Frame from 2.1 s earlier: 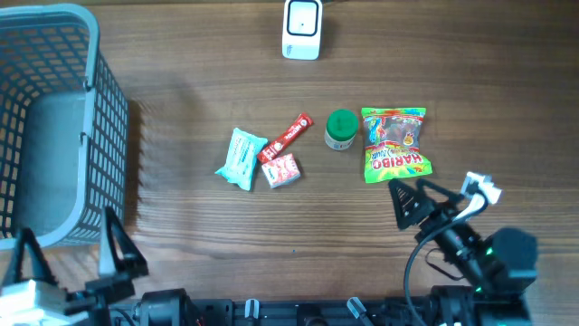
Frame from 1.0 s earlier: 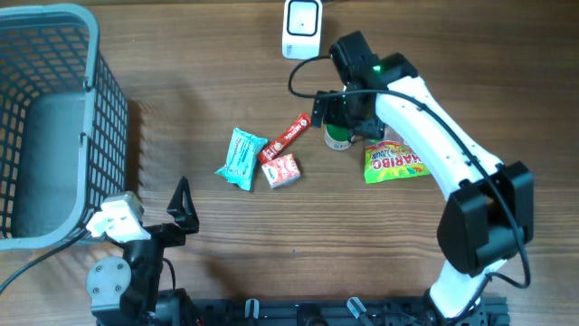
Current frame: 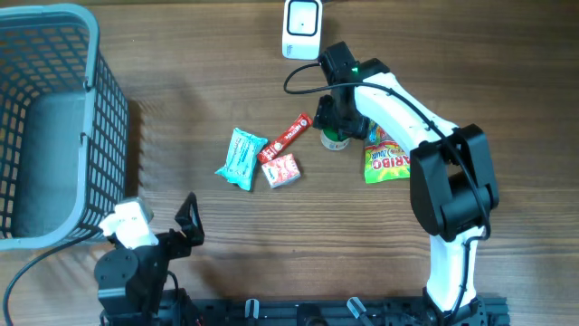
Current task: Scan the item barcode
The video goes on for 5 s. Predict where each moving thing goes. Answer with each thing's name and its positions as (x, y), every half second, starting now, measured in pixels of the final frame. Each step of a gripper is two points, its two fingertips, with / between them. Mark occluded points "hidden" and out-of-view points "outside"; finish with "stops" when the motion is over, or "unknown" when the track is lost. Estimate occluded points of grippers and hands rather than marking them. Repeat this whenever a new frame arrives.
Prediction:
small jar with green lid: (337, 131) (331, 157) (316, 168) (283, 147) (296, 116) (323, 54) (307, 30) (298, 15) hidden hidden (576, 146)
robot's left gripper: (145, 205)/(191, 196) (156, 232)/(199, 220) stops
robot's right gripper: (324, 127)/(350, 133) (319, 152)/(346, 158) (307, 173)/(334, 185) (258, 137)/(276, 152) (289, 125)/(317, 125) (303, 27)/(336, 29) outside (295, 9)/(323, 6) outside outside outside

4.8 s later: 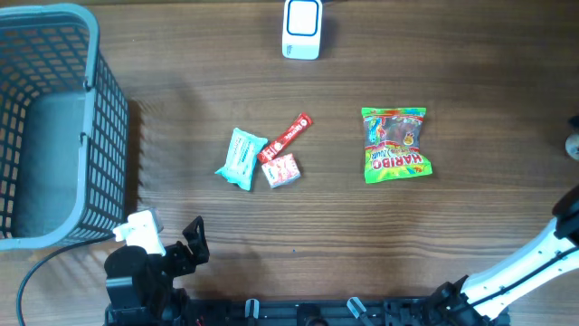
green Haribo candy bag: (395, 145) (395, 145) (395, 145) (398, 148) (334, 124) (251, 113) (200, 114) (238, 126) (280, 93) (283, 56) (387, 60)
robot's right gripper: outside (542, 25)/(573, 62) (368, 129)/(410, 129) (383, 148)/(402, 147) (330, 130)/(331, 131) (270, 105)/(269, 104) (194, 124)/(193, 123) (213, 131)/(214, 131) (283, 70)/(284, 70) (275, 33)/(276, 33) (379, 65)/(380, 66)

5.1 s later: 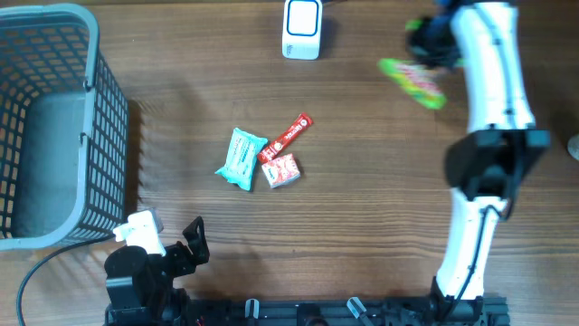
green Haribo candy bag: (421, 66) (537, 117) stops
small pink tissue pack: (280, 170) (280, 170) (280, 170) hidden hidden hidden hidden (292, 176) (290, 169) (294, 166) (291, 68)
robot's right gripper: (433, 65)/(434, 66) (546, 103)/(561, 113) (409, 42)/(454, 61) (290, 147)/(297, 147) (263, 166)/(266, 166) (311, 195)/(312, 195) (268, 171)/(309, 178) (279, 163)/(313, 173) (295, 164)/(314, 167) (294, 170)/(314, 174) (282, 47)/(296, 48)

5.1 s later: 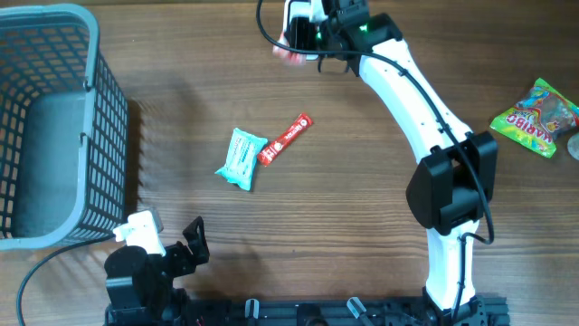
small pink tissue pack: (290, 48) (295, 14) hidden (517, 66) (511, 80) hidden (510, 81) stops
red stick sachet: (285, 139) (285, 139) (285, 139) (285, 139) (285, 139) (285, 139) (288, 141) (308, 159) (324, 168) (323, 170) (311, 181)
robot's right gripper: (288, 28)/(302, 29) outside outside (522, 50)/(537, 51) (489, 48)/(527, 66) (315, 85)/(349, 107) (273, 126)/(276, 128) (288, 159)/(289, 159) (301, 160)/(332, 166) (311, 161)/(341, 165) (326, 183)/(327, 183)

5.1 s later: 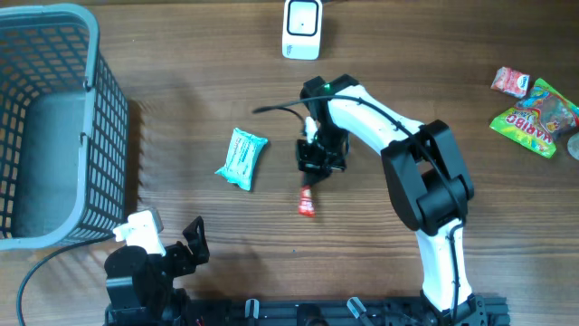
red stick sachet: (308, 185) (259, 138) (209, 114) (215, 118) (251, 91) (306, 40) (311, 11) (309, 30) (297, 98) (296, 99) (305, 99)
robot's right gripper: (302, 186)/(303, 186) (250, 141)/(250, 141) (210, 120)/(210, 119) (209, 117)/(209, 117) (257, 122)/(257, 122) (315, 46)/(316, 46) outside outside (292, 58)/(329, 41) (286, 108)/(310, 82) (293, 106)/(294, 105)

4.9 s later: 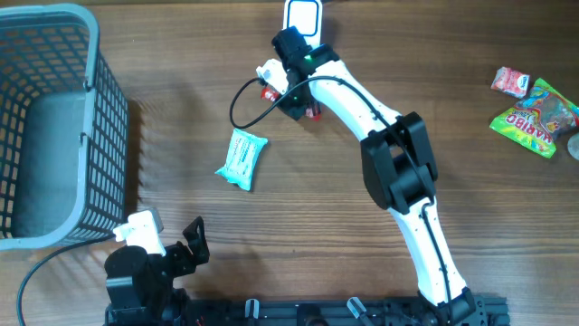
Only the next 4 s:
red stick sachet: (291, 102) (361, 85) (460, 101) (479, 104) stops
teal wipes packet: (242, 158) (242, 158) (242, 158) (242, 158) (242, 158) (242, 158) (255, 167) (306, 162) (312, 158)
robot's right gripper: (289, 110)/(294, 102) (365, 88)/(365, 88) (473, 99)/(482, 103) (356, 72)/(393, 92) (220, 159)/(262, 162) (226, 141)/(263, 151) (234, 152)/(265, 160) (304, 144)/(336, 150) (296, 128)/(330, 143)

